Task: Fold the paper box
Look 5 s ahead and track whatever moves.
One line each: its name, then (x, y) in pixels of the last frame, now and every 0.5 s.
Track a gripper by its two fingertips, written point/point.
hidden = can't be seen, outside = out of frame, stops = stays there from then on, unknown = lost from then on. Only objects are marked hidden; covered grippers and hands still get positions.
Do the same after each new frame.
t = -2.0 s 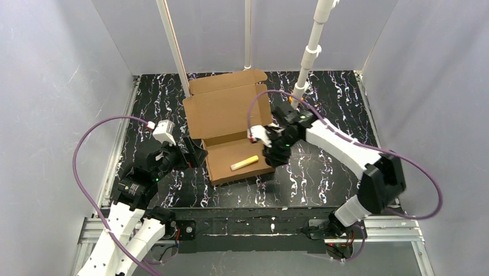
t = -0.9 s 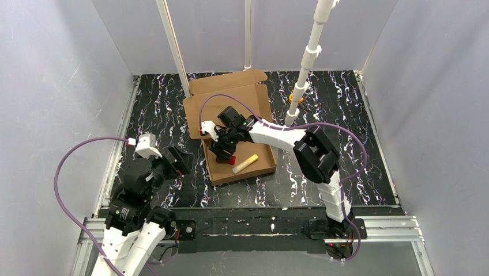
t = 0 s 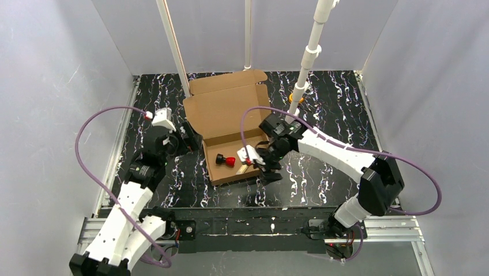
brown cardboard box with hinged lid: (231, 127) (231, 127) (231, 127) (230, 128) (229, 132) (228, 135) (229, 136) (230, 138) (232, 140) stops
red and black knob: (225, 160) (224, 164) (224, 168) (222, 174) (219, 181) (218, 184) (218, 184) (218, 184) (218, 183) (218, 182) (217, 179)
robot's left gripper: (180, 140)/(200, 136) (173, 114)/(189, 107) (185, 109)/(190, 107) (190, 109)/(190, 109) (188, 117)/(188, 117) (189, 121)/(189, 121) (189, 123)/(189, 123) (190, 125)/(190, 125) (192, 127)/(192, 127) (192, 127)/(192, 127) (180, 119)/(199, 133)
robot's right gripper: (263, 186)/(254, 169) (277, 195)/(267, 176) (277, 194)/(268, 175) (278, 195)/(268, 175) (277, 184)/(267, 164) (259, 124)/(254, 99) (246, 108)/(246, 85) (242, 107)/(242, 83) (245, 110)/(244, 89) (246, 102)/(246, 101) (248, 105)/(248, 105)

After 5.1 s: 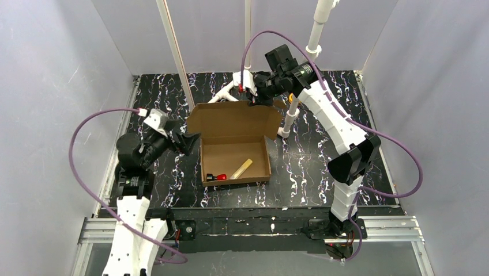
brown cardboard box with hinged lid: (235, 143) (237, 146) (237, 148) (237, 148) (237, 148) (234, 151) (233, 151) (233, 150) (236, 150) (239, 152) (241, 151)
yellow stick: (241, 169) (245, 171) (246, 172) (246, 172) (247, 172) (248, 174) (248, 174) (249, 174) (251, 175) stops
red and black knob: (216, 177) (221, 182) (223, 184) (223, 185) (224, 185) (226, 188) (228, 190) stops
robot's left gripper: (180, 120)/(199, 133) (191, 98)/(207, 120) (218, 99)/(225, 116) (224, 109)/(227, 116) (225, 113)/(225, 113) (218, 117)/(218, 117) (216, 117)/(216, 117) (218, 117)/(218, 117) (224, 119)/(224, 119) (226, 119)/(226, 119) (229, 117)/(229, 117)
robot's right gripper: (248, 105)/(248, 105) (248, 109)/(248, 109) (246, 112)/(246, 112) (246, 112)/(246, 112) (246, 113)/(246, 112) (253, 127)/(249, 103) (280, 142)/(280, 129) (282, 142)/(283, 133) (287, 143)/(289, 133) (286, 138)/(287, 133) (292, 132)/(292, 132)

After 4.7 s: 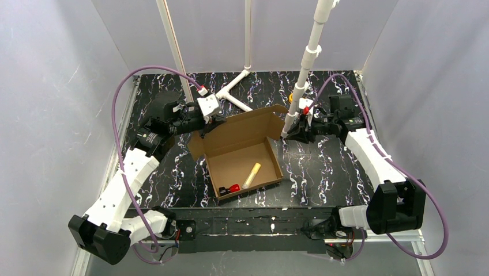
brown cardboard box with hinged lid: (239, 152) (243, 151) (246, 150) (249, 149) (249, 150) (249, 152) (249, 152) (249, 152) (250, 152) (252, 151) (254, 150)
yellow stick: (251, 175) (256, 175) (260, 175) (263, 174) (263, 174) (262, 174) (261, 175) (262, 176) (262, 177) (265, 179) (266, 179)
red and black knob: (229, 189) (233, 189) (237, 189) (241, 188) (241, 188) (240, 188) (239, 188) (239, 189) (239, 190) (243, 192) (245, 191)
robot's left gripper: (227, 119)/(227, 119) (230, 117)/(230, 117) (233, 117)/(233, 117) (235, 117)/(235, 117) (236, 120)/(236, 120) (236, 121)/(236, 121) (236, 120)/(236, 120) (236, 120)/(236, 120) (237, 120)/(237, 120) (237, 118)/(237, 118) (228, 109)/(236, 123)
robot's right gripper: (287, 137)/(288, 133) (292, 132)/(292, 132) (288, 130)/(288, 130) (282, 137)/(282, 137) (284, 135)/(284, 134) (289, 141)/(290, 138) (288, 142)/(290, 134) (286, 134)/(289, 127) (291, 133)/(296, 122) (286, 124)/(287, 123) (290, 120)/(290, 120)

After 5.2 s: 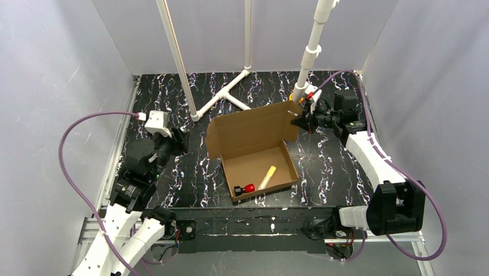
robot's left gripper: (180, 128)/(189, 130) (209, 141)/(211, 142) (219, 147)/(221, 149) (221, 150)/(223, 152) (222, 148)/(225, 151) (223, 144)/(227, 150) (222, 140)/(227, 146) (226, 142)/(227, 144) (227, 143)/(227, 145) (225, 143)/(225, 144) (224, 146)/(224, 147)
robot's right gripper: (292, 121)/(292, 121) (292, 121)/(292, 121) (291, 121)/(291, 121) (291, 122)/(291, 122) (291, 122)/(291, 122) (292, 121)/(292, 121) (290, 123)/(290, 123) (290, 124)/(290, 124) (290, 124)/(290, 123) (286, 145)/(288, 135) (301, 130)/(301, 129)

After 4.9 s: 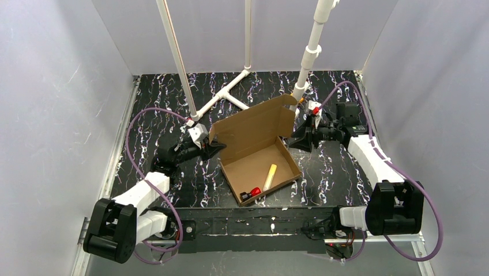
robot's left gripper: (224, 144)/(225, 145) (225, 148)/(225, 149) (226, 150)/(226, 151) (226, 150)/(226, 151) (226, 151)/(226, 151) (226, 150)/(227, 151) (225, 148)/(228, 155) (222, 139)/(227, 156) (212, 111)/(221, 126) (230, 120)/(237, 133) (238, 136)/(238, 136)
robot's right gripper: (289, 145)/(291, 135) (301, 125)/(301, 125) (291, 126)/(291, 126) (299, 121)/(299, 121) (287, 128)/(287, 128) (284, 131)/(284, 131) (286, 136)/(286, 136) stops

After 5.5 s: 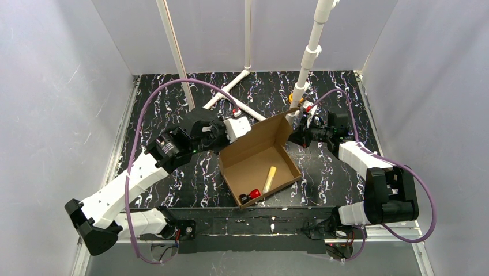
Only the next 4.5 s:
yellow stick: (269, 179) (267, 173) (262, 169) (261, 171) (262, 169) (262, 171) (261, 174) stops
red and black knob: (249, 196) (247, 189) (240, 183) (238, 183) (240, 182) (239, 184) (238, 186) stops
robot's left gripper: (235, 135)/(235, 135) (234, 132)/(234, 132) (229, 127)/(229, 127) (230, 128)/(230, 128) (230, 128)/(230, 128) (230, 131)/(230, 131) (231, 131)/(231, 131) stops
robot's right gripper: (285, 137)/(285, 137) (280, 141)/(280, 141) (281, 135)/(281, 135) (279, 135)/(279, 135) (284, 136)/(284, 136) (295, 139)/(295, 139) (281, 139)/(281, 139) (282, 142)/(282, 142) (290, 144)/(290, 144) (286, 168)/(286, 168)

